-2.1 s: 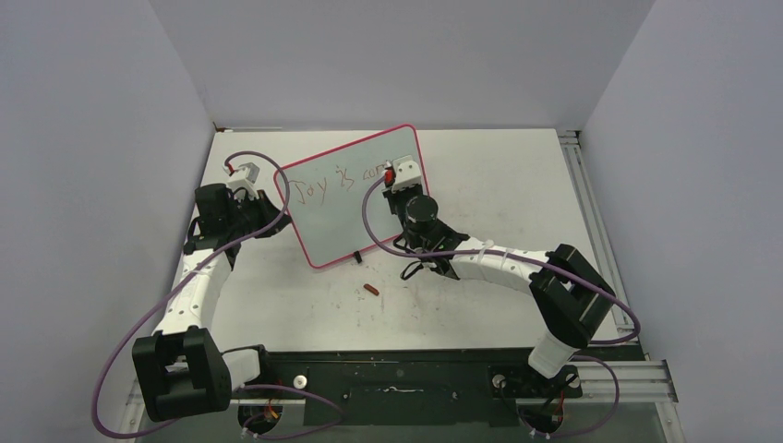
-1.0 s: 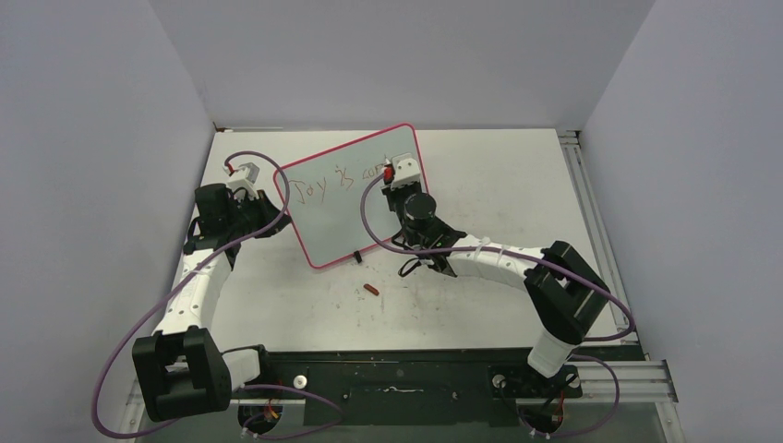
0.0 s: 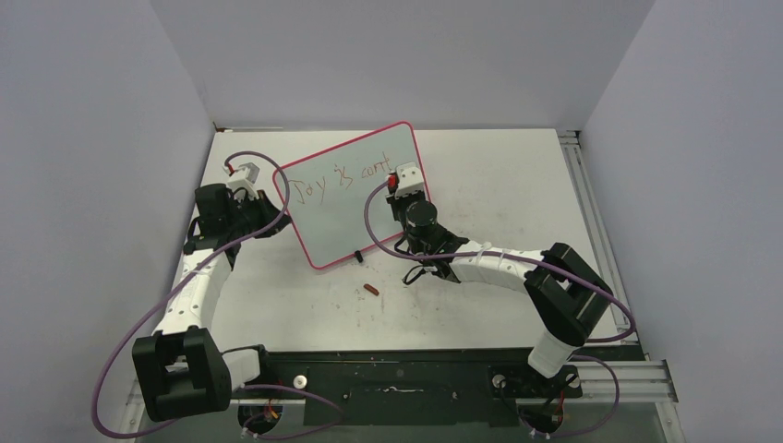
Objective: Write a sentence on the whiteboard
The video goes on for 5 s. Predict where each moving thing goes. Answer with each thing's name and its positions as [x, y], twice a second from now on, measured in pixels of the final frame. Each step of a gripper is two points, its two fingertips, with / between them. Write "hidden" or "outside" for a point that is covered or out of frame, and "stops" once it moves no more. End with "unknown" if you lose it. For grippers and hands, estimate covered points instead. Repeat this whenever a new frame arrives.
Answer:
white marker pen: [393, 184] [394, 184] [404, 179] [413, 173] [408, 176] stops
robot's right gripper: [396, 184]/[401, 182] [398, 184]/[403, 182] [402, 178]/[407, 176] [410, 173]/[415, 171] [405, 177]/[410, 175] stops

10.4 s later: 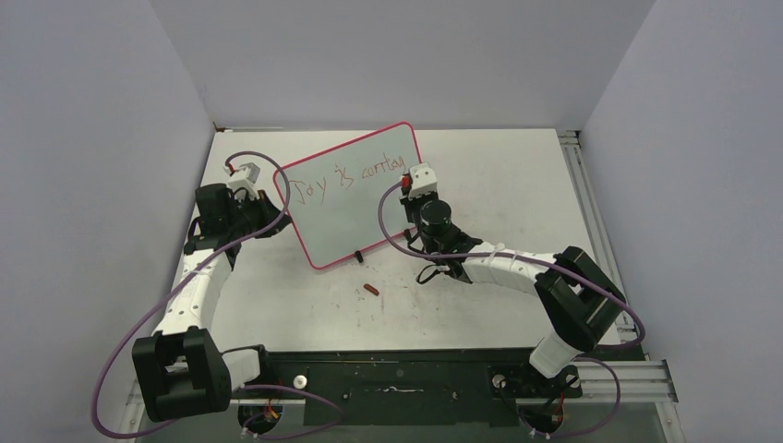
white marker pen: [406, 187] [405, 190] [416, 181] [439, 174] [443, 175] [436, 177] [431, 178] [426, 180] [424, 174] stops
robot's right gripper: [407, 188]/[412, 186] [405, 190]/[410, 188] [415, 180]/[420, 179] [431, 173]/[436, 172] [436, 175]/[440, 173] [428, 178]/[433, 176] [424, 178]/[429, 176] [423, 178]/[427, 176] [418, 173]/[423, 171] stops

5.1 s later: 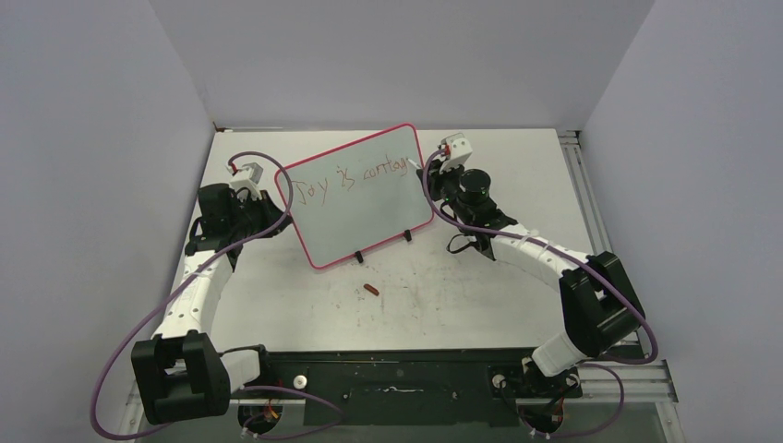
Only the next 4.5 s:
white marker pen: [421, 171] [420, 174] [420, 177] [421, 174] [422, 170] [420, 169] [418, 168] [419, 167] [428, 165] [437, 171]

